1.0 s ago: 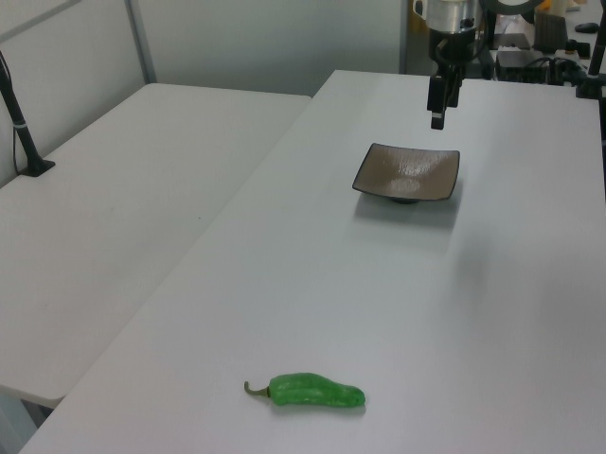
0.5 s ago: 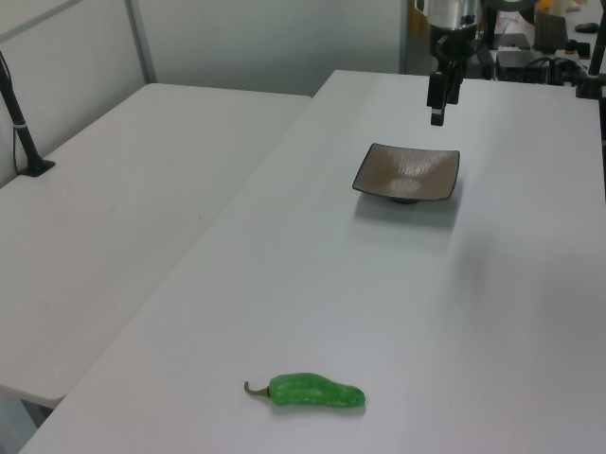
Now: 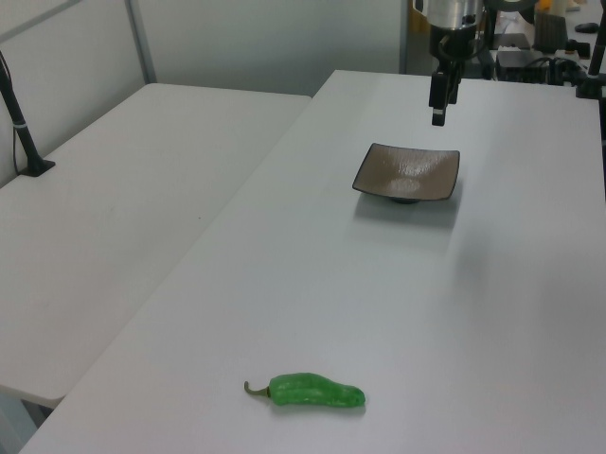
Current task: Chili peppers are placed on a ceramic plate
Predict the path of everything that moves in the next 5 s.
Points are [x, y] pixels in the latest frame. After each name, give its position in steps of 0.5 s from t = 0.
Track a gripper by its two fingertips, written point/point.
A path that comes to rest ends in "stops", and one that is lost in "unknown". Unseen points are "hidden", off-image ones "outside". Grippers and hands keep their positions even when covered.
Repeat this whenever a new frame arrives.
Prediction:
green chili pepper: [312, 391] [312, 391] [312, 391] [312, 391] [312, 391] [312, 391] [312, 391] [308, 391] [296, 367] [317, 295] [348, 212]
gripper: [451, 105]/[439, 125] [447, 108]/[436, 127] [422, 130]/[414, 148] [389, 175]/[378, 194] [343, 246]/[328, 264] [325, 321]/[308, 348] [319, 358]/[302, 390] [307, 385]/[300, 397] [297, 367]/[289, 378] [315, 292]/[311, 304] [347, 206]/[348, 216]

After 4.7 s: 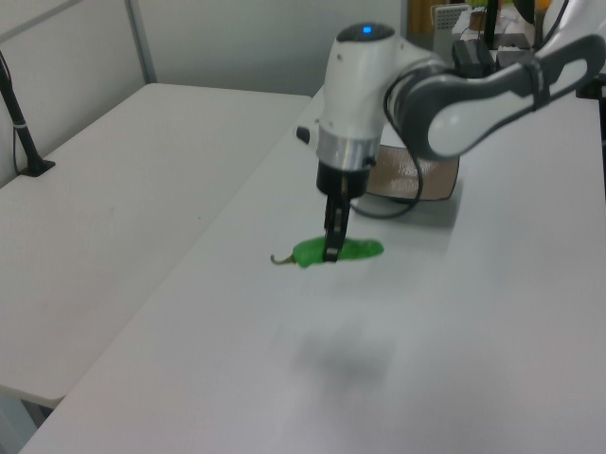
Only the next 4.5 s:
green chili pepper: [332, 251] [362, 178] [385, 146] [401, 129] [408, 152] [409, 177] stops
gripper: [331, 248]/[330, 259] [359, 178]/[362, 188] [385, 142]/[391, 150] [399, 130]/[405, 138] [403, 131]/[410, 140] [398, 122]/[414, 142] [397, 122]/[406, 142] [426, 107]/[422, 123] [448, 95]/[442, 112] [457, 101]/[452, 122]

